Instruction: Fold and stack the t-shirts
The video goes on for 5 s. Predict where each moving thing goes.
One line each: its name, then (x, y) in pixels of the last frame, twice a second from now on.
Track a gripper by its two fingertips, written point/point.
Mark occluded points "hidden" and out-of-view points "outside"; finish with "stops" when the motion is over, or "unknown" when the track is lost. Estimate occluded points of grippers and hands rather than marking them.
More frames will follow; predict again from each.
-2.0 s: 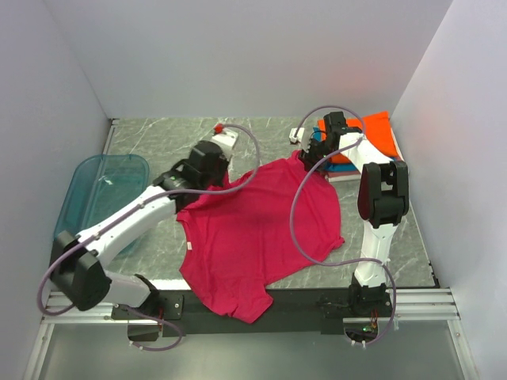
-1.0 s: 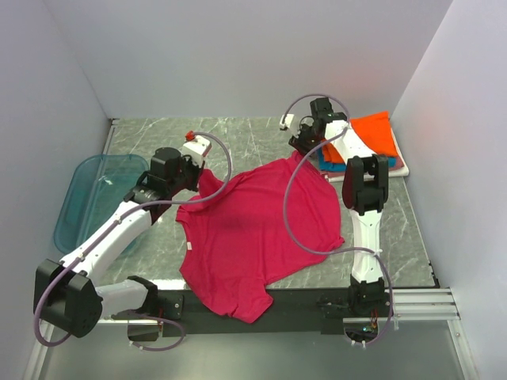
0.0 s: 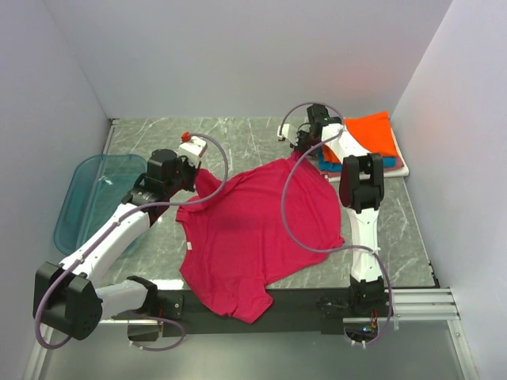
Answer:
red t-shirt: (255, 230) (249, 218) (242, 202) (234, 185) (249, 231) (243, 233) (239, 217) (236, 209) (235, 207) (234, 202) (228, 173)
robot's left gripper: (198, 170)/(198, 170) (176, 151)/(176, 151) (86, 110)/(86, 110) outside (129, 96)/(129, 96) (196, 139)/(196, 139) (161, 127)/(161, 127) (165, 127)/(165, 127) (165, 134)/(165, 134) (153, 116)/(153, 116) (140, 102)/(140, 102)
robot's right gripper: (303, 154)/(303, 154) (313, 116)/(313, 116) (354, 83)/(354, 83) outside (377, 106)/(377, 106) (311, 151)/(311, 151) (303, 135)/(303, 135) (303, 135)/(303, 135) (303, 135)/(303, 135) (305, 127)/(305, 127) (313, 105)/(313, 105)

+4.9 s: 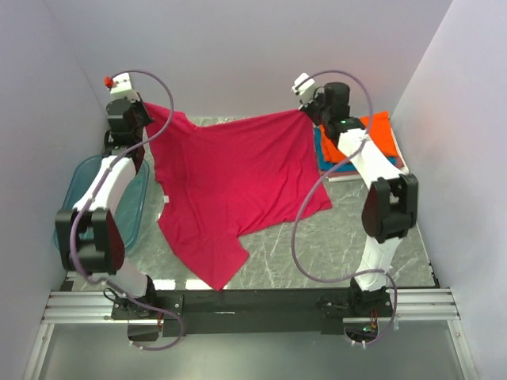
red t-shirt: (229, 181) (229, 139) (244, 197) (242, 233) (239, 217) (238, 211) (238, 212) (238, 213) (239, 215) (239, 218) (240, 221)
robot's left gripper: (141, 103)/(141, 103) (64, 81)/(64, 81) (35, 102)/(35, 102) (165, 125)/(165, 125) (175, 125)/(175, 125) (172, 126)/(172, 126) (172, 129)/(172, 129) (172, 140)/(172, 140) (172, 150)/(172, 150) (175, 159)/(175, 159) (175, 175)/(175, 175)
robot's right gripper: (312, 107)/(312, 107) (386, 57)/(386, 57) (449, 81)/(449, 81) (336, 139)/(336, 139) (307, 138)/(307, 138) (307, 131)/(307, 131) (307, 141)/(307, 141) (310, 144)/(310, 144) (312, 147)/(312, 147) (314, 151)/(314, 151) (317, 154)/(317, 154)

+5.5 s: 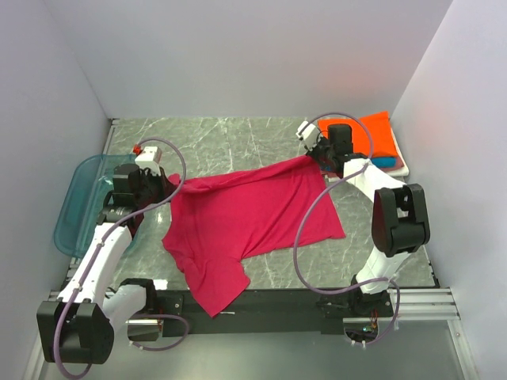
robot's left gripper: (175, 186)/(175, 186) (175, 186)/(175, 186) (176, 186)/(176, 186) (178, 190)/(178, 190) (181, 195)/(181, 195) (182, 196)/(182, 196) (185, 203)/(185, 203) (167, 195)/(185, 189) (180, 198)/(190, 194) (180, 190)/(192, 188) (171, 178)/(184, 173)
robot's right gripper: (317, 154)/(317, 154) (318, 156)/(318, 156) (315, 150)/(315, 150) (316, 155)/(316, 155) (318, 160)/(321, 154) (316, 170)/(319, 162) (311, 170)/(315, 162) (309, 170)/(313, 163) (310, 177)/(315, 170) (300, 174)/(303, 167) (313, 186)/(319, 181)

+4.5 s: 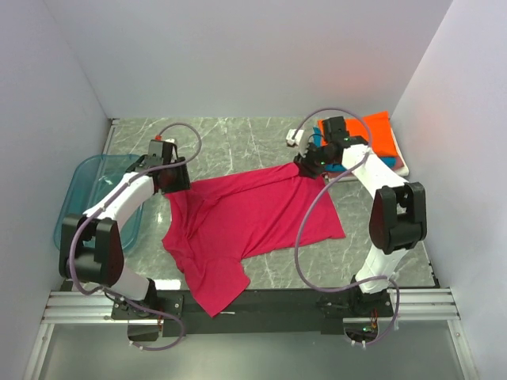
robot's left gripper: (178, 189)/(190, 187) (171, 179)/(183, 174) (160, 198)/(169, 191) (162, 202)/(169, 197) (161, 200)/(169, 195) (166, 194)/(166, 194) (162, 188)/(162, 188) (155, 196)/(155, 196) (158, 195)/(158, 195) (172, 176)/(186, 173) (194, 209)/(202, 210)
robot's right gripper: (299, 175)/(302, 168) (315, 187)/(321, 181) (327, 189)/(334, 185) (327, 189)/(333, 184) (327, 188)/(333, 184) (331, 192)/(337, 188) (324, 198)/(330, 194) (328, 201)/(328, 201) (336, 205)/(337, 205) (328, 200)/(332, 194) (313, 205)/(313, 195)

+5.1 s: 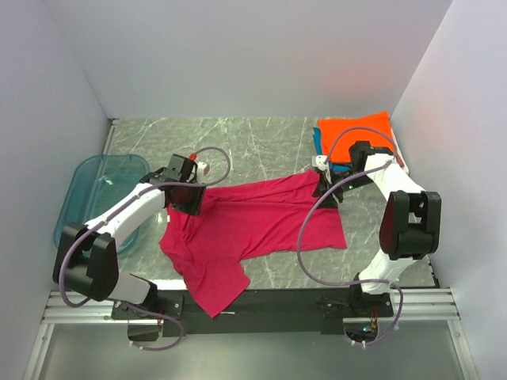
robot's left gripper: (190, 211)/(199, 214) (191, 223)/(199, 229) (186, 232)/(193, 237) (183, 235)/(190, 240) (187, 238)/(188, 239) (186, 233)/(186, 233) (184, 228)/(184, 228) stops
robot's right gripper: (313, 207)/(312, 197) (312, 209)/(312, 198) (314, 208)/(314, 197) (314, 208)/(314, 198) (315, 205)/(315, 195) (320, 186)/(319, 173) (311, 174)/(308, 162) (316, 170)/(313, 160) (314, 171)/(312, 164) (316, 178)/(316, 178) (323, 213)/(323, 211)

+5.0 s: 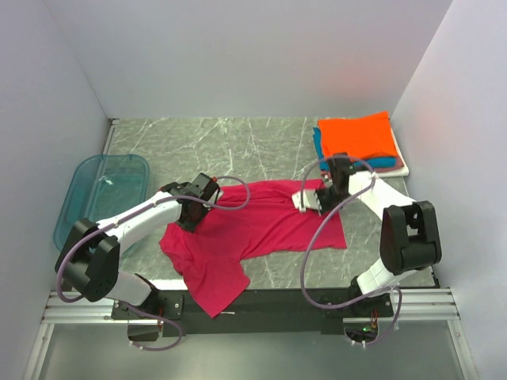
robot's right gripper: (322, 208)/(322, 208) (332, 193)/(332, 185) (320, 220)/(320, 210) (318, 217)/(318, 207) (317, 215)/(317, 213) (319, 201)/(319, 201) (318, 203)/(318, 202) (316, 206)/(317, 202) (316, 203)/(316, 203) (315, 198)/(315, 197) (315, 201)/(315, 196)

